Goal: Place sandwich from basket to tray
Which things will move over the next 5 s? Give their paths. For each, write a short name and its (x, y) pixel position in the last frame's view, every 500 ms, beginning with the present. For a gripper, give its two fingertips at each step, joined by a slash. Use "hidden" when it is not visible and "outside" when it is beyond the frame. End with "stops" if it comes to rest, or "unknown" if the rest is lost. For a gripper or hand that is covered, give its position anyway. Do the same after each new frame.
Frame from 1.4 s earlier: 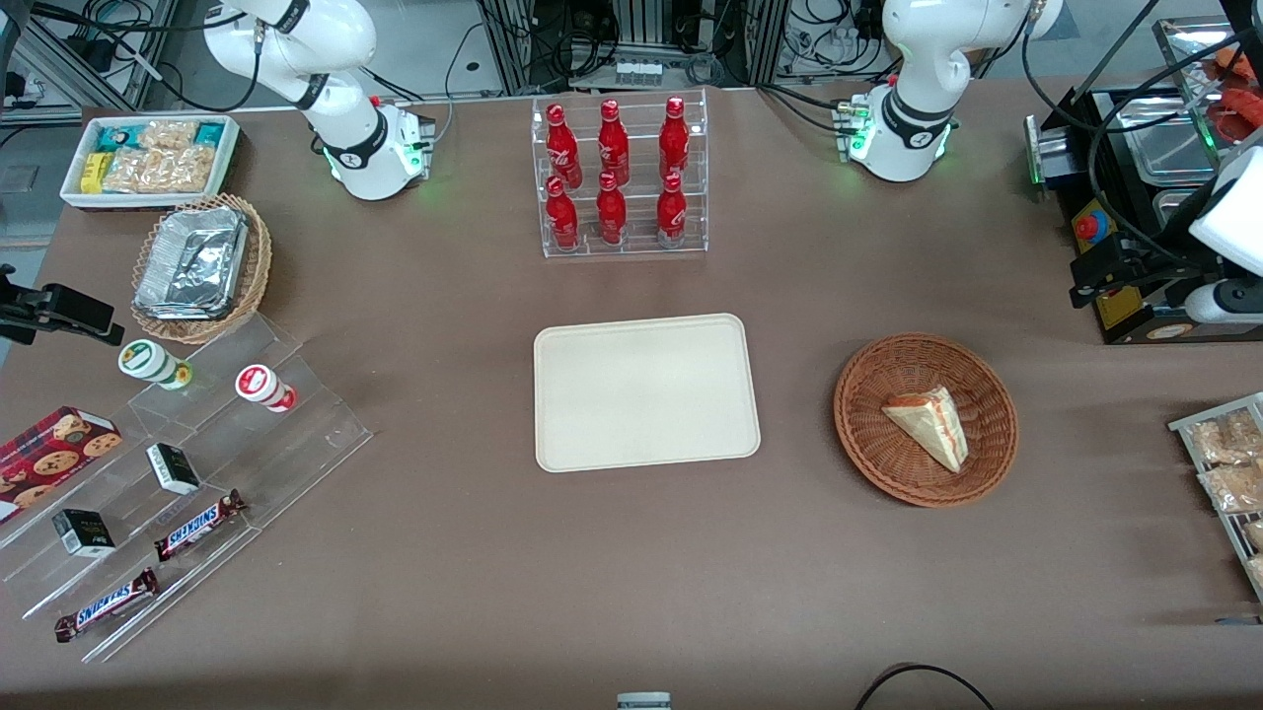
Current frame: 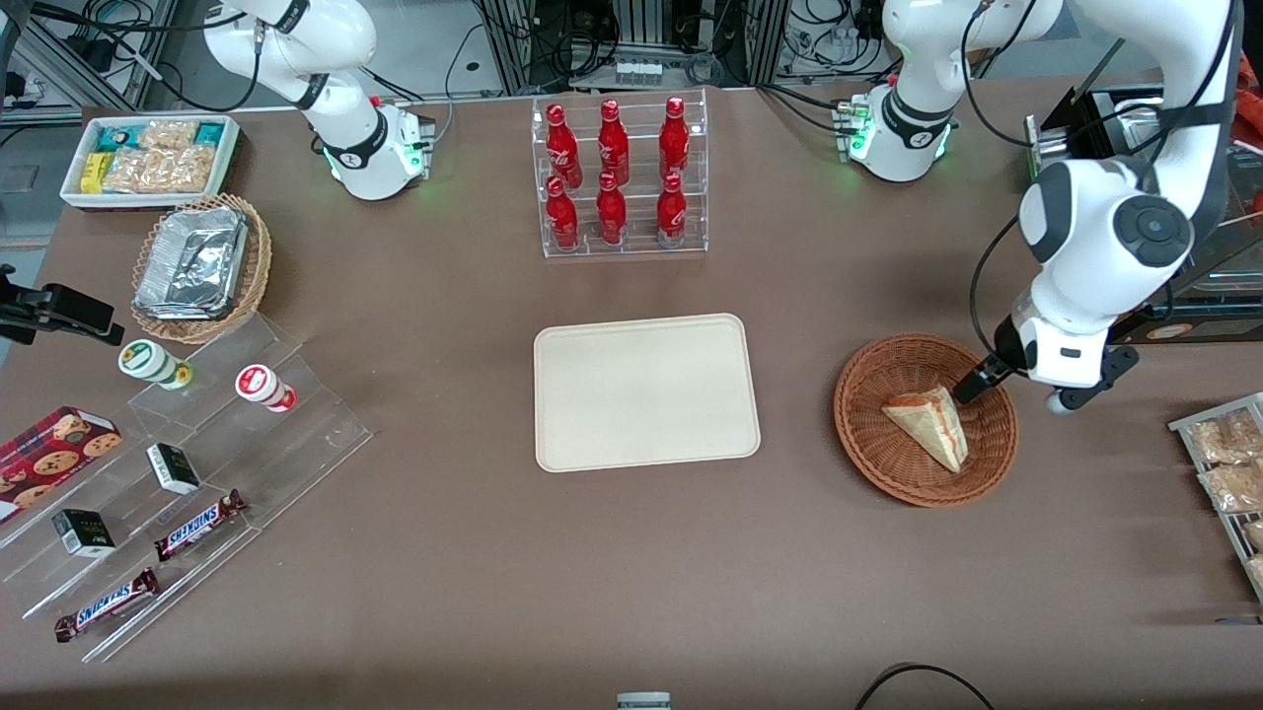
triangular sandwich: (931, 426) (931, 426) (931, 426) (933, 418) (819, 409) (683, 401) (644, 397) stops
gripper: (962, 399)/(1004, 367) (927, 417)/(962, 384) (918, 425)/(943, 402) (939, 413)/(950, 403) (809, 378)/(820, 374) (664, 368)/(674, 366) (633, 372)/(642, 371) (623, 375)/(649, 373) (627, 363)/(686, 353) (762, 352)/(828, 327) (936, 309)/(1013, 290)

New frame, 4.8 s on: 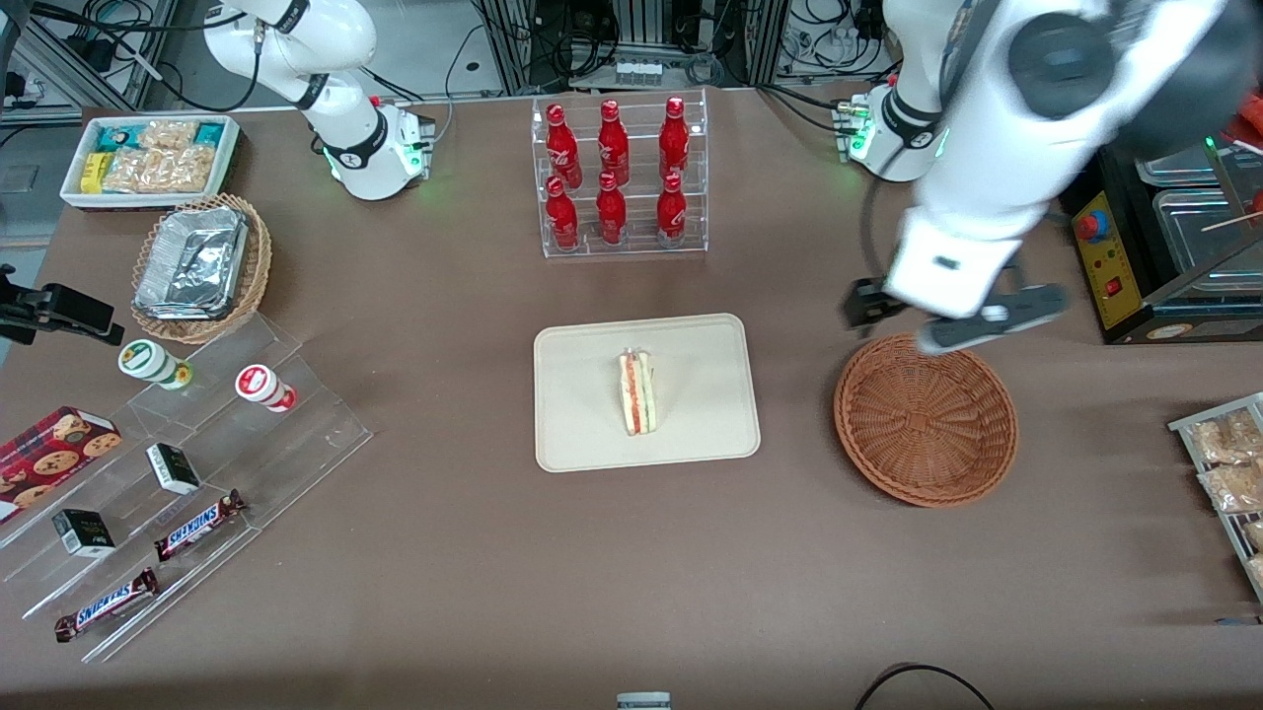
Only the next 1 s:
gripper: (868, 330)/(941, 307) (986, 293)/(1067, 279) (1047, 273)/(1128, 267)

